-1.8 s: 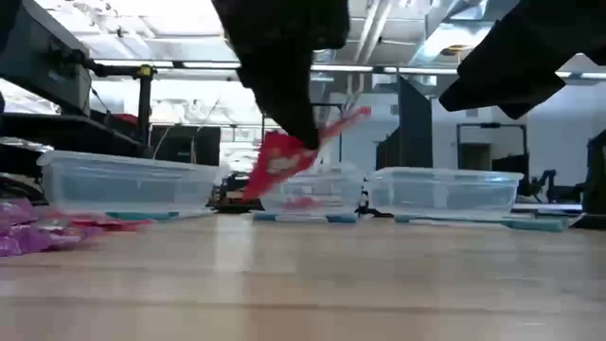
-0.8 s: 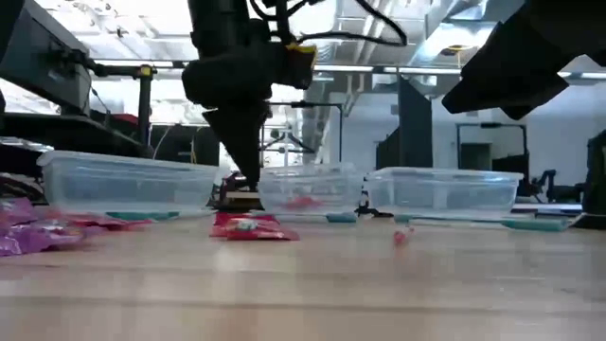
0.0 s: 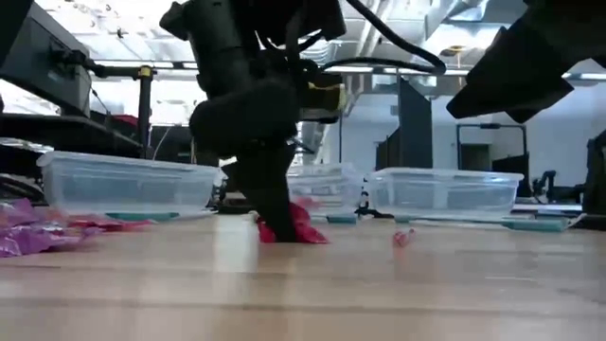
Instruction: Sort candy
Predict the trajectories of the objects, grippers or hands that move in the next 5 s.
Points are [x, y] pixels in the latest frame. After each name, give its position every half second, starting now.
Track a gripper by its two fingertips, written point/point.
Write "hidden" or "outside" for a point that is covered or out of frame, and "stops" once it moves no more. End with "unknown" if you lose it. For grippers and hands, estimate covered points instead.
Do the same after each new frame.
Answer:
red candy packet: [292, 225] [312, 106] [305, 198] stops
purple candy packet: [34, 240] [34, 240] [34, 240] [34, 240] [34, 240] [49, 240] [186, 197] [285, 177] [307, 191] stops
robot's left gripper: [247, 262]/[246, 262] [316, 96]/[316, 96] [301, 135]/[308, 131] [202, 143]/[201, 130] [47, 174]/outside [68, 236]/[22, 242] [169, 209]/[167, 209] [324, 116]/[324, 116] [309, 127]/[314, 126] [233, 136]/[236, 134] [27, 148]/[15, 156]
robot's right gripper: [470, 86]/[453, 109] [463, 86]/[447, 109] [464, 88]/[448, 110] [458, 88]/[444, 110] [458, 85]/[443, 108] [457, 80]/[442, 105] [457, 80]/[442, 104] [456, 81]/[442, 105] [458, 84]/[443, 108] [457, 87]/[443, 109] [452, 65]/[436, 91]

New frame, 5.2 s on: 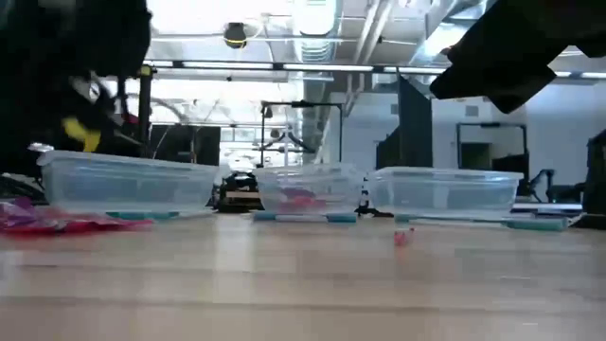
purple candy packet: [11, 213] [20, 195] [48, 177] [157, 162] [265, 148] [266, 222] [277, 221] [299, 211] [311, 198] [319, 190] [307, 200]
clear packet of colourful candy: hidden hidden [63, 199] [163, 188] [262, 177] [195, 229] stops
robot's left gripper: outside outside [29, 156]/[28, 156] [286, 72]/[286, 70] [263, 154]/[264, 151] [235, 170]/[240, 154] [266, 185]/[266, 179] [278, 258]/[279, 263] [331, 180]/[331, 180] [321, 120]/[321, 120] [318, 142]/[318, 142]
robot's right gripper: [451, 64]/[436, 90] [452, 66]/[436, 91] [452, 66]/[436, 92] [453, 65]/[437, 91] [458, 60]/[440, 88] [454, 62]/[437, 89] [454, 65]/[437, 91] [454, 69]/[438, 94] [455, 72]/[439, 97] [456, 71]/[440, 96] [460, 80]/[443, 104]

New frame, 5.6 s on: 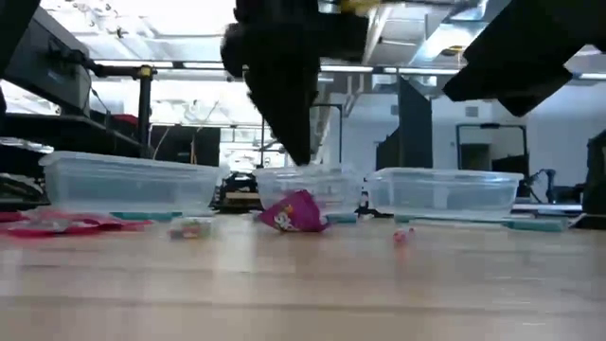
purple candy packet: [294, 213] [303, 205] [313, 169] [310, 152] [305, 192] stops
red candy packet: hidden hidden hidden hidden hidden hidden hidden hidden hidden [186, 123] [305, 119]
robot's left gripper: [307, 151]/[305, 153] [299, 209]/[299, 217] [308, 111]/[308, 111] [301, 123]/[303, 123] [175, 133]/[173, 133] [20, 140]/[0, 140] outside outside outside [274, 100]/[275, 100] [307, 93]/[311, 93]
robot's right gripper: [466, 65]/[448, 93] [466, 63]/[448, 91] [467, 69]/[449, 96] [467, 69]/[449, 95] [468, 74]/[450, 100] [465, 73]/[448, 99] [460, 75]/[444, 101] [461, 75]/[445, 101] [455, 78]/[440, 102] [454, 78]/[440, 102] [461, 90]/[446, 111]

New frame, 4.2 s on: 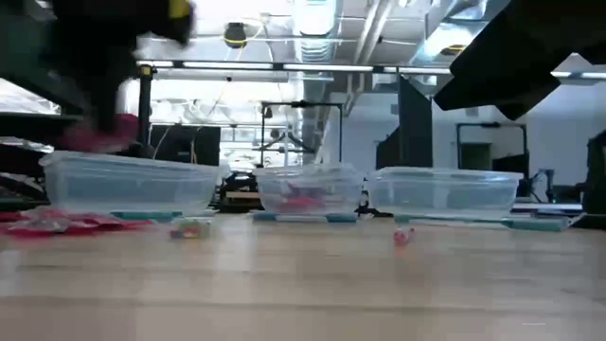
clear packet of colourful candy: [191, 228] [191, 228] [191, 228] [191, 228] [191, 228] [191, 228] [191, 228] [193, 228] [192, 207] [161, 132] [116, 161]
red candy packet: [99, 135] [243, 114] [313, 145] [315, 193] [320, 197] stops
robot's left gripper: [121, 129]/[120, 128] [308, 93]/[309, 93] [304, 95]/[311, 95] [272, 68]/[278, 61] [215, 58]/[221, 48] [209, 35]/[217, 26] [215, 124]/[228, 114] [197, 197]/[216, 192] [193, 244]/[201, 246] [151, 99]/[151, 99] [109, 122]/[117, 129]
robot's right gripper: [454, 78]/[440, 102] [459, 86]/[444, 109] [460, 91]/[445, 111] [459, 90]/[444, 110] [410, 82]/[406, 104] [300, 31]/[303, 52] [367, 19]/[366, 36] [421, 32]/[413, 46] [419, 68]/[414, 77] [414, 74]/[410, 84] [414, 74]/[410, 84]

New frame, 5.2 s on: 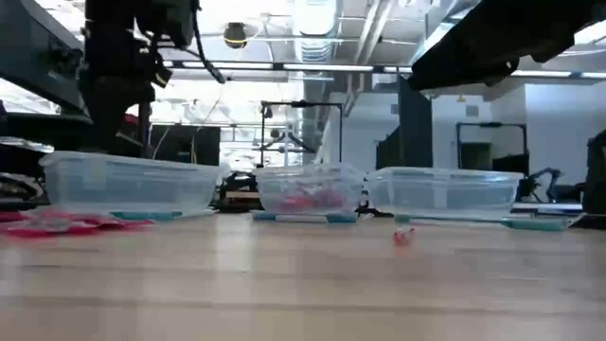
clear packet of colourful candy: [98, 172] [98, 199] stops
flat pink candy pouch: hidden hidden hidden hidden hidden hidden hidden hidden [33, 112] [155, 85] [179, 149]
clear packet of colourful candy: hidden hidden hidden hidden hidden hidden hidden hidden [45, 77] [174, 48] [193, 100]
candy roll with red ends: hidden hidden hidden hidden hidden hidden hidden hidden [24, 253] [102, 251] [102, 251]
candy roll with red ends: hidden hidden hidden hidden hidden hidden hidden hidden [41, 246] [123, 242] [123, 242]
robot's left gripper: [101, 125]/[109, 132] [128, 123]/[131, 118] [0, 69]/outside outside outside outside outside outside outside [180, 44]/[180, 44] [202, 80]/[202, 78]

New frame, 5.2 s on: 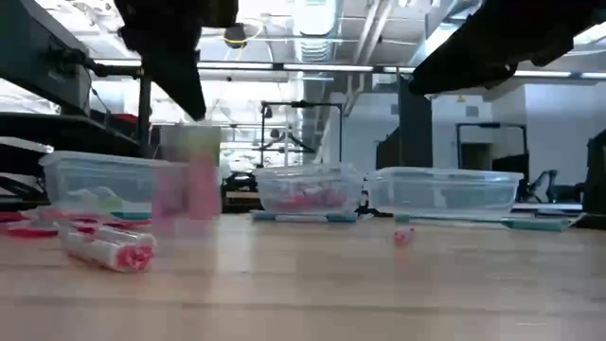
flat pink candy pouch: [185, 194] [182, 230] [188, 229] stops
clear packet of colourful candy: [197, 144] [237, 220] [245, 222] [256, 203] [220, 129] [125, 135] [96, 177] [95, 189] [95, 199] stops
robot's left gripper: [205, 106]/[206, 101] [227, 113]/[227, 107] [243, 189]/[240, 193] [244, 228]/[243, 229] [216, 95]/[216, 95] [116, 125]/[120, 129] [80, 125]/[79, 117] outside outside outside outside

